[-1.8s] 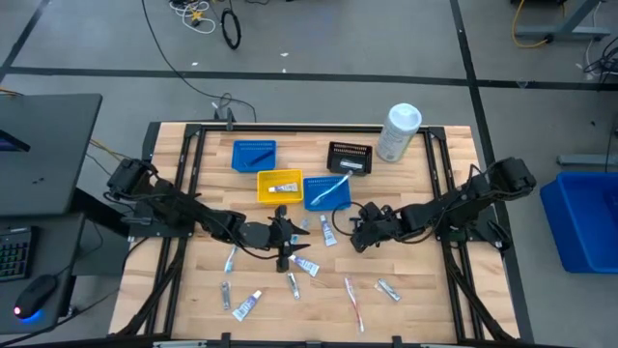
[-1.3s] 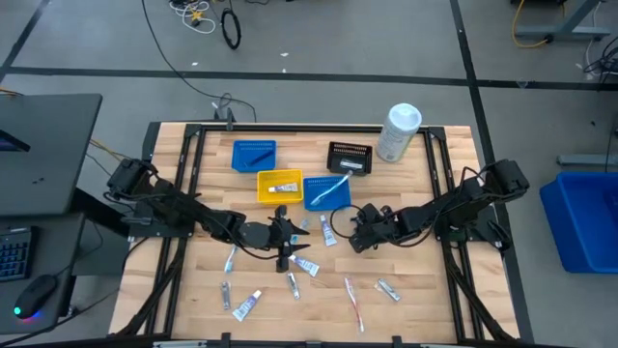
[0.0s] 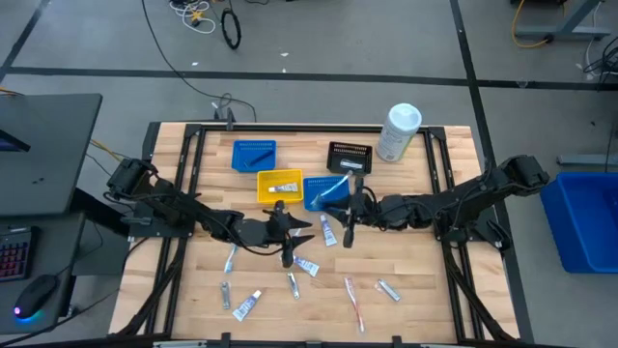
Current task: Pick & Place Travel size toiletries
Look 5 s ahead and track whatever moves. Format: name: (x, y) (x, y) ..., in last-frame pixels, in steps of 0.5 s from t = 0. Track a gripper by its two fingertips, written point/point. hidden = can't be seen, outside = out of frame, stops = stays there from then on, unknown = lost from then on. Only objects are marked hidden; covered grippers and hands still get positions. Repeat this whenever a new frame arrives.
black razor: (320, 207) (315, 216) (311, 221) (310, 221) (312, 222) (318, 222) (318, 213) (306, 193) (288, 182) (270, 171) (255, 160)
robot's left gripper: (312, 225)/(314, 235) (319, 213)/(321, 223) (327, 215)/(327, 226) (328, 216)/(328, 227) (332, 216)/(333, 227) (332, 221)/(332, 223) (329, 219)/(330, 221) (311, 188)/(311, 189) (288, 161)/(289, 162) (252, 148)/(254, 149) (246, 153)/(247, 155)
robot's right gripper: (321, 207)/(321, 204) (319, 217)/(319, 214) (315, 222)/(315, 220) (315, 221)/(315, 218) (312, 220)/(312, 217) (312, 221)/(312, 217) (318, 217)/(320, 207) (330, 215)/(332, 204) stops

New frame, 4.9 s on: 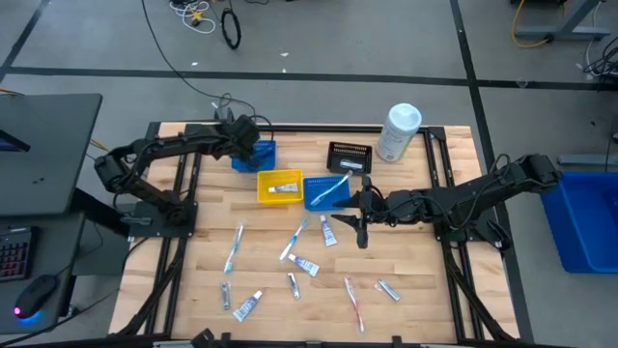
robot's left gripper: (248, 149)/(250, 151) (241, 155)/(243, 158) (244, 153)/(248, 158) (266, 163)/(269, 167) (276, 216)/(278, 220) (274, 263)/(275, 271) (251, 293)/(253, 306) (252, 286)/(254, 295) (267, 270)/(268, 273) (291, 202)/(292, 206) (279, 184)/(280, 189)

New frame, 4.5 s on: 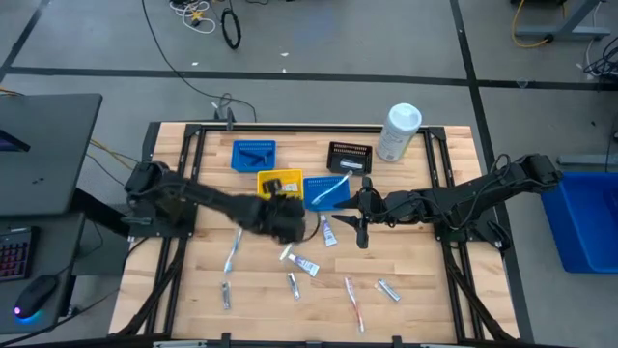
blue and white toothbrush: (294, 240) (294, 240) (294, 240) (294, 240) (294, 240) (296, 238) (307, 228) (326, 202) (333, 193) stops
robot's left gripper: (291, 202)/(292, 206) (279, 184)/(280, 189) (283, 190)/(286, 198) (298, 227)/(301, 236) (291, 231)/(296, 239) (293, 235)/(297, 242) (302, 228)/(302, 229) (333, 197)/(334, 198) (333, 191)/(334, 192) (327, 188)/(331, 194) (310, 167)/(314, 175)
robot's right gripper: (332, 215)/(334, 207) (332, 215)/(334, 207) (332, 215)/(334, 207) (333, 216)/(334, 207) (331, 217)/(332, 208) (330, 216)/(331, 208) (336, 217)/(337, 208) (367, 225)/(369, 218) stops

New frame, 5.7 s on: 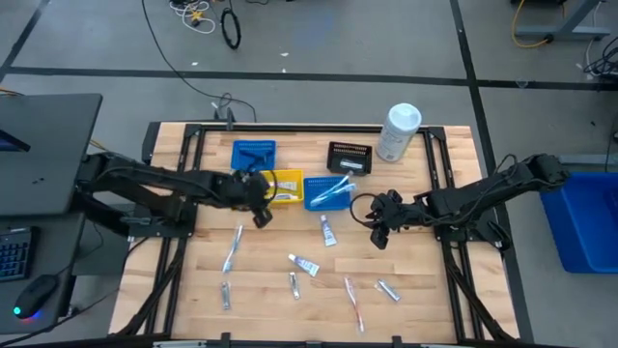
robot's left gripper: (268, 195)/(272, 200) (277, 221)/(278, 228) (280, 219)/(281, 226) (289, 201)/(291, 208) (290, 203)/(292, 209) (291, 210)/(292, 217) stops
robot's right gripper: (364, 224)/(366, 217) (358, 226)/(360, 220) (350, 218)/(351, 210) (345, 260)/(343, 248) (392, 298)/(397, 287) (391, 296)/(396, 285) (385, 280)/(386, 277) (372, 190)/(373, 188) (354, 160)/(355, 157) (354, 163)/(356, 159) (351, 163)/(355, 153)

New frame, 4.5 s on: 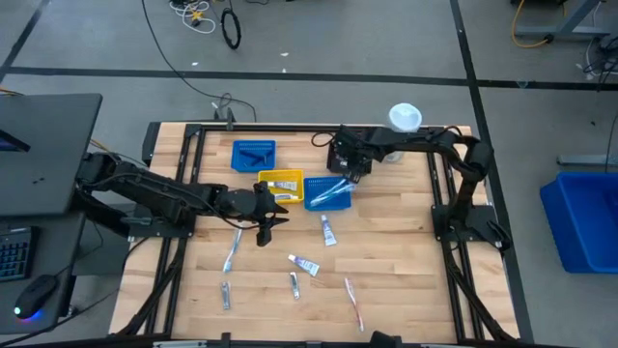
small toothpaste tube: (304, 265) (304, 265) (304, 265) (304, 265) (304, 264) (304, 263) (304, 263) (304, 263) (304, 263) (303, 254) (294, 213)
robot's left gripper: (288, 213)/(289, 219) (288, 213)/(289, 219) (287, 219)/(288, 226) (284, 233)/(284, 239) (294, 243)/(294, 250) (294, 257)/(293, 264) (291, 252)/(290, 259) (291, 251)/(289, 261) (294, 254)/(292, 263) (293, 257)/(292, 261) (285, 217)/(286, 221)
robot's right gripper: (354, 163)/(356, 159) (351, 163)/(355, 153) (357, 185)/(362, 177) (369, 223)/(372, 215) (362, 235)/(364, 230) (348, 240)/(348, 235) stops

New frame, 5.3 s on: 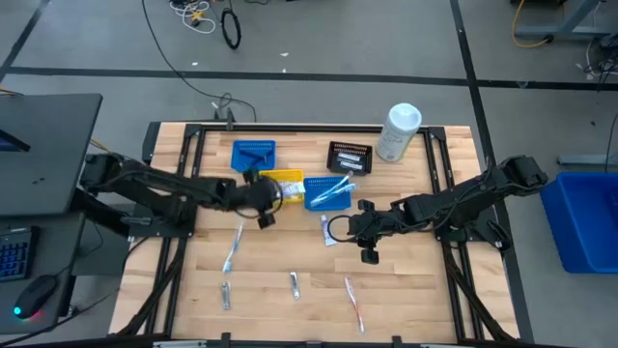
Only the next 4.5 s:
light blue wrapped toothbrush: (234, 248) (234, 248) (234, 248) (234, 248) (234, 248) (234, 248) (234, 248) (242, 247) (281, 230) (325, 194)
robot's left gripper: (278, 194)/(279, 198) (269, 186)/(271, 191) (272, 185)/(275, 192) (289, 202)/(291, 209) (250, 220)/(255, 228) (234, 231)/(243, 235) (232, 235)/(240, 240) (246, 239)/(246, 239) (292, 224)/(293, 225) (331, 190)/(332, 191)
robot's right gripper: (348, 241)/(348, 235) (348, 241)/(347, 235) (346, 241)/(346, 235) (340, 241)/(339, 235) (340, 242)/(340, 235) (340, 242)/(340, 235) (340, 242)/(340, 235) (340, 242)/(340, 235) (346, 241)/(345, 235) (373, 232)/(375, 227)

